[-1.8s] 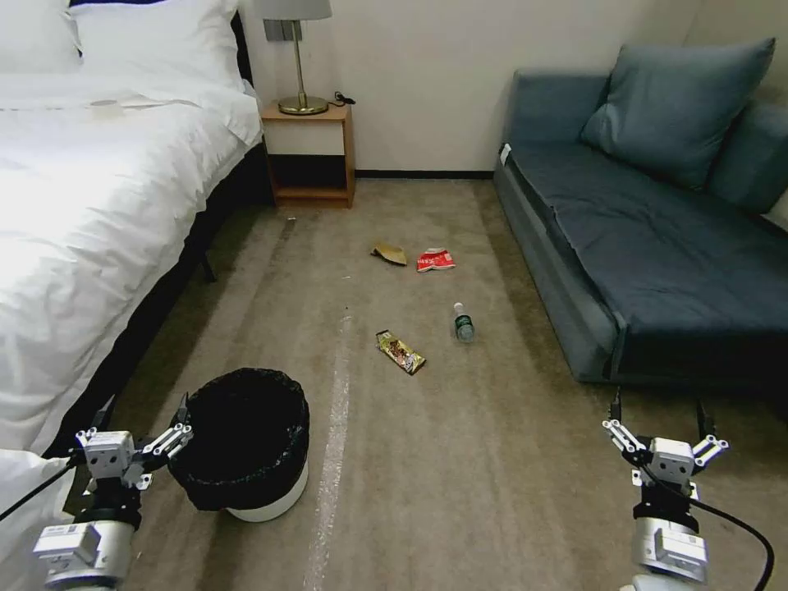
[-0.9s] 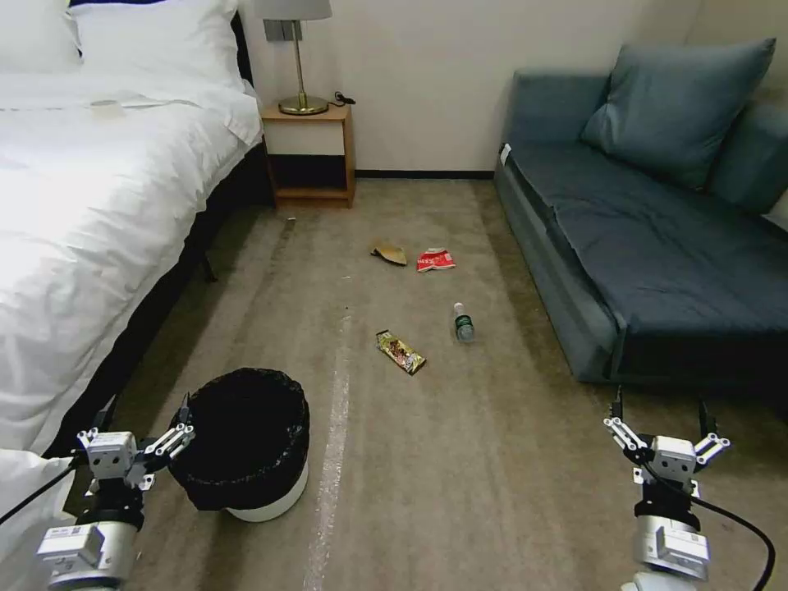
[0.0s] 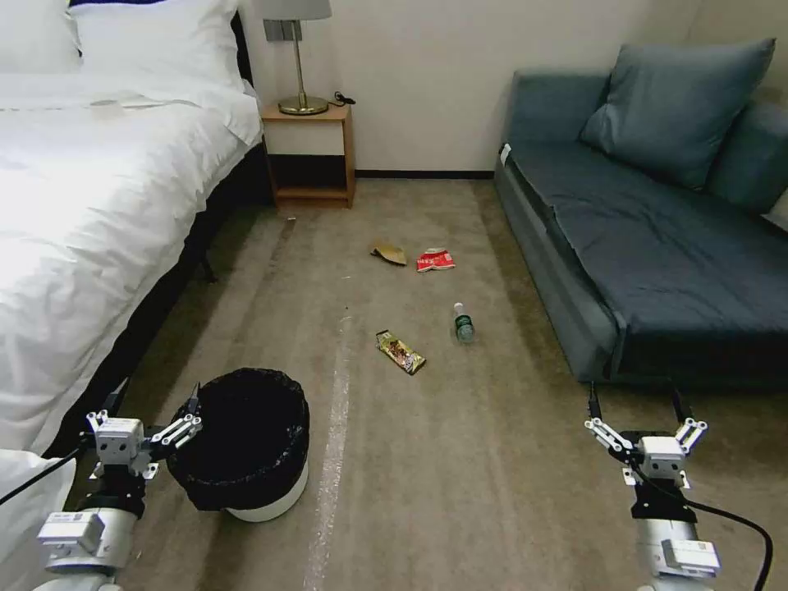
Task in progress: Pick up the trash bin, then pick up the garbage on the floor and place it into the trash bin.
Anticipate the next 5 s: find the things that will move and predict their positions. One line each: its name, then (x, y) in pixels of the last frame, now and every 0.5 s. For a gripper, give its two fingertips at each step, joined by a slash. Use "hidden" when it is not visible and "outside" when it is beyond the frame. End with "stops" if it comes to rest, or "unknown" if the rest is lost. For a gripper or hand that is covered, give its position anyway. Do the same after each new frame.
trash bin with black liner: (239, 444) (239, 444) (239, 444) (239, 444) (239, 444) (242, 447) (234, 439) (224, 428) (213, 416) (218, 417) (222, 415)
yellow snack wrapper: (400, 352) (400, 352) (400, 352) (400, 352) (400, 352) (400, 352) (400, 352) (400, 352) (400, 352) (400, 358) (403, 368)
robot's left gripper: (127, 386)/(199, 389) (85, 437)/(158, 415) (120, 460)/(179, 428) (141, 471)/(189, 441) (173, 461)/(191, 450) (180, 461)/(184, 459) (141, 440)/(145, 438) (139, 404)/(144, 402) (133, 400)/(138, 398) (142, 400)/(147, 399) (143, 400)/(148, 399)
robot's right gripper: (671, 385)/(593, 386) (673, 391)/(594, 392) (679, 393)/(595, 396) (678, 396)/(594, 399) (675, 398)/(593, 400) (673, 398)/(591, 399) (672, 401)/(591, 399) (686, 399)/(605, 393) (682, 392)/(600, 390) stops

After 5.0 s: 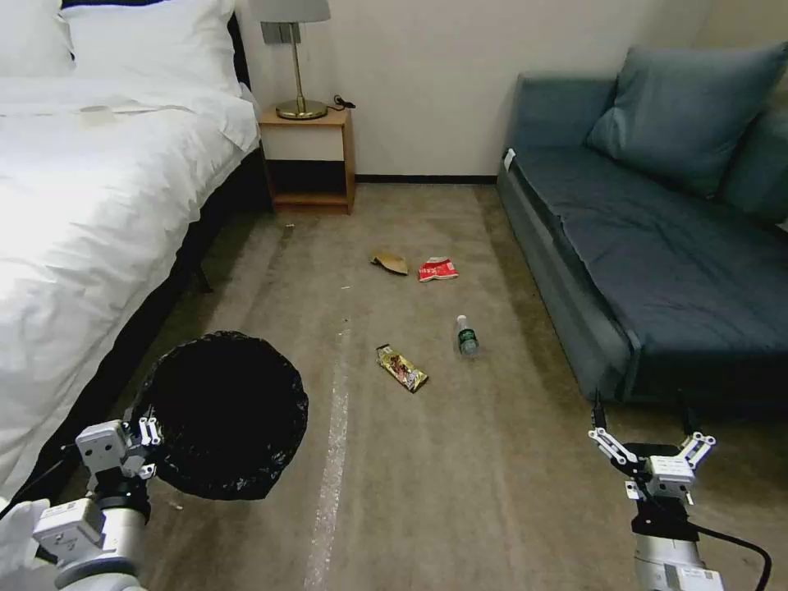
trash bin with black liner: (222, 415) (222, 415) (221, 416) (220, 417) (218, 417) (217, 420) (214, 424) (212, 428) (236, 435) (239, 431) (232, 432)
plastic bottle with green label: (467, 339) (468, 350) (472, 367) (478, 388) (482, 401) (484, 409) (486, 417) (488, 425) stops
yellow snack wrapper: (403, 368) (401, 382) (402, 403) (404, 427) (406, 442) (407, 450) (407, 460) (408, 470) stops
robot's left gripper: (143, 400)/(148, 399) (143, 399)/(147, 398) (142, 401)/(147, 399) (141, 402)/(146, 400) (140, 403)/(145, 402) (139, 403)/(143, 401) (142, 405)/(146, 403) (139, 415)/(144, 414) (175, 417)/(179, 416) (170, 407)/(174, 406) (164, 416)/(168, 415)
robot's right gripper: (680, 395)/(599, 394) (680, 396)/(599, 395) (678, 397)/(598, 395) (672, 397)/(593, 397) (666, 398)/(588, 399) (652, 395)/(578, 396) (642, 382)/(571, 386) (546, 385)/(494, 413) (514, 404)/(473, 439) (493, 399)/(457, 432) (456, 389)/(419, 415)

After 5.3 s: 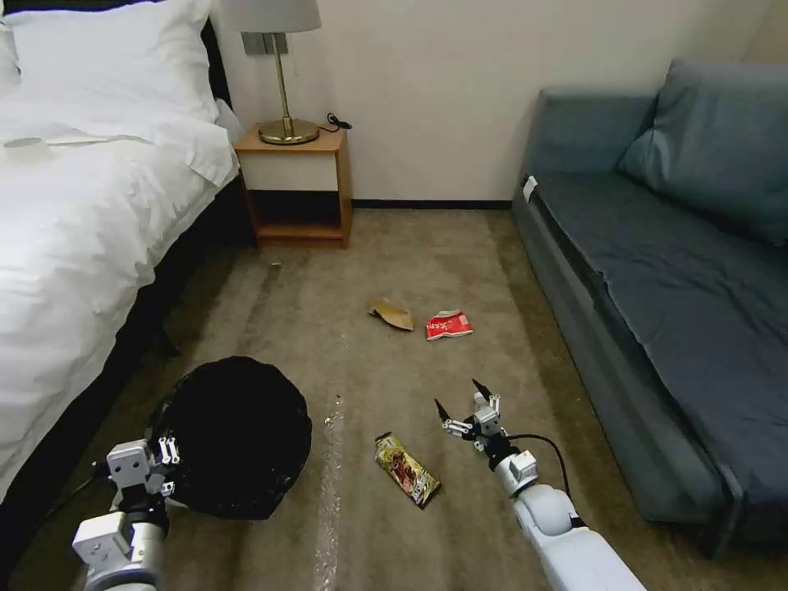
trash bin with black liner: (230, 438) (230, 441) (232, 440) (232, 444) (229, 445) (228, 446) (237, 445) (260, 439) (284, 433) (300, 430) (309, 424)
plastic bottle with green label: (488, 425) (488, 425) (488, 425) (488, 425) (488, 423) (478, 419) (462, 415) (436, 411) (411, 408) (381, 405) (347, 411)
robot's left gripper: (161, 420)/(165, 419) (161, 424)/(165, 423) (164, 424)/(169, 423) (164, 428)/(168, 427) (160, 431)/(164, 430) (159, 431)/(164, 430) (161, 433)/(165, 432) (181, 424)/(185, 423) (217, 410)/(221, 409) (244, 406)/(248, 405) (259, 401)/(262, 400)
robot's right gripper: (475, 383)/(438, 402) (486, 399)/(449, 407) (498, 406)/(462, 413) (492, 423)/(456, 432) (495, 424)/(461, 433) (489, 423)/(469, 428) (490, 421)/(476, 424) (491, 368)/(475, 375) (447, 401)/(431, 417) (408, 404)/(396, 423) (371, 411)/(361, 428)

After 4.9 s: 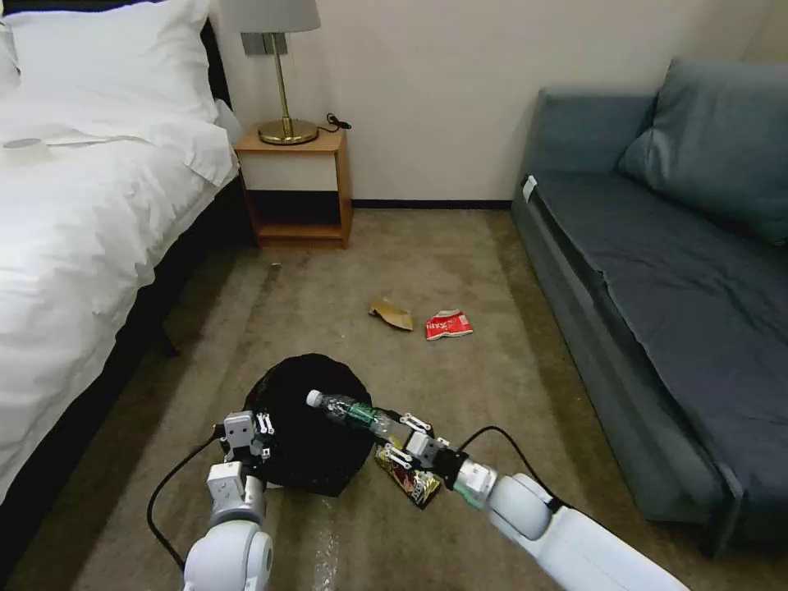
trash bin with black liner: (309, 425) (309, 421) (305, 419) (298, 418) (291, 417) (289, 417) (288, 418) (287, 421) (286, 422) stops
plastic bottle with green label: (352, 414) (329, 403) (295, 442) (283, 449) (277, 448) (275, 448) (273, 448) (273, 449) (271, 449) stops
robot's left gripper: (257, 402)/(261, 401) (258, 402)/(262, 401) (256, 400)/(259, 399) (242, 396)/(245, 396) (231, 394)/(234, 393) (230, 394)/(234, 394) (224, 396)/(228, 395) (226, 400)/(229, 400) (222, 399)/(226, 398) stops
robot's right gripper: (378, 413)/(368, 431) (354, 397)/(337, 422) (366, 381)/(337, 423) (389, 341)/(351, 368) (437, 383)/(399, 403) (421, 425)/(389, 454) (416, 440)/(385, 470) (422, 447)/(390, 476) (415, 449)/(385, 479) (421, 448)/(392, 476) (427, 454)/(398, 480)

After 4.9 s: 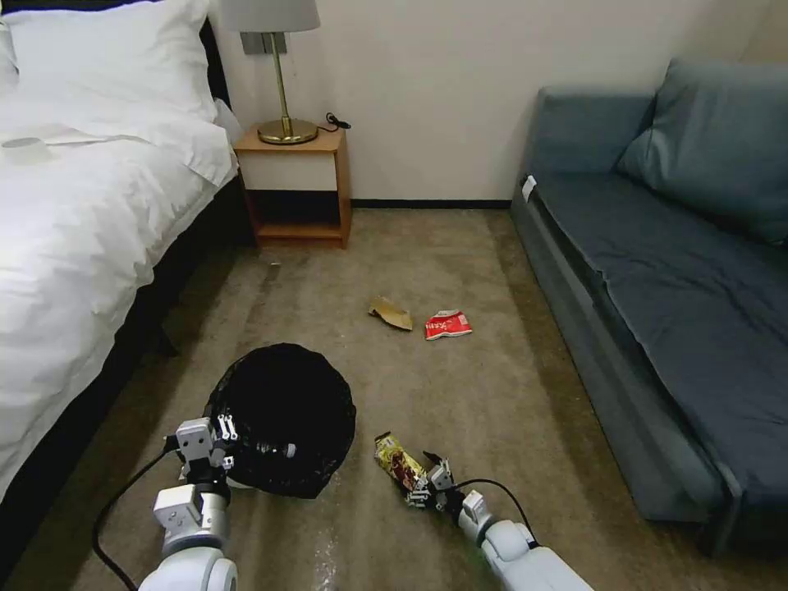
trash bin with black liner: (281, 421) (280, 419) (280, 418) (280, 417) (281, 416) (280, 416) (286, 416) (293, 412) stops
plastic bottle with green label: (266, 448) (265, 446) (266, 445) (267, 444) (266, 445) (265, 446) (271, 446) (277, 444) stops
yellow snack wrapper: (408, 470) (409, 467) (408, 460) (410, 452) (421, 417) (413, 364) (362, 346) (307, 372) (311, 392) (310, 415) (301, 430)
robot's left gripper: (218, 397)/(222, 397) (217, 396)/(221, 395) (216, 395)/(219, 395) (219, 395)/(222, 394) (220, 395)/(224, 394) (219, 394)/(223, 394) (227, 394)/(230, 393) (238, 389)/(241, 389) (246, 389)/(249, 388) (246, 388)/(249, 387) (239, 391)/(242, 390)
robot's right gripper: (426, 454)/(397, 481) (425, 461)/(403, 483) (418, 465)/(411, 472) (416, 467)/(416, 467) (429, 428)/(429, 428) (423, 375)/(423, 376) (368, 365)/(367, 365) (318, 392)/(318, 392) (325, 401)/(316, 410) (338, 392)/(307, 421) (388, 334)/(345, 357)

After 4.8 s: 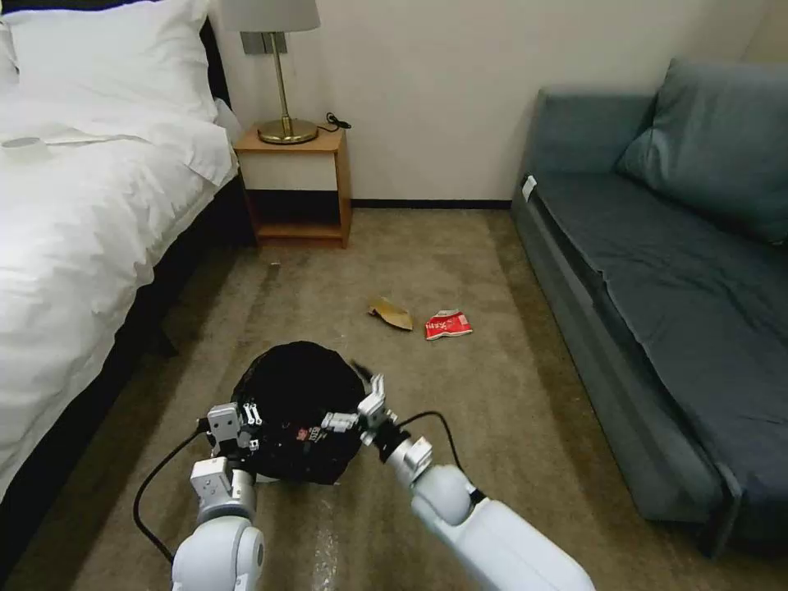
yellow snack wrapper: (303, 432) (298, 428) (293, 423) stops
robot's left gripper: (243, 389)/(246, 389) (231, 390)/(234, 390) (230, 381)/(234, 380) stops
robot's right gripper: (355, 361)/(314, 392) (476, 323)/(428, 337) (594, 341)/(535, 343) (598, 352)/(537, 357) (593, 354)/(533, 359) (596, 357)/(537, 362) (597, 358)/(537, 365) (597, 362)/(537, 370) (595, 364)/(535, 373) stops

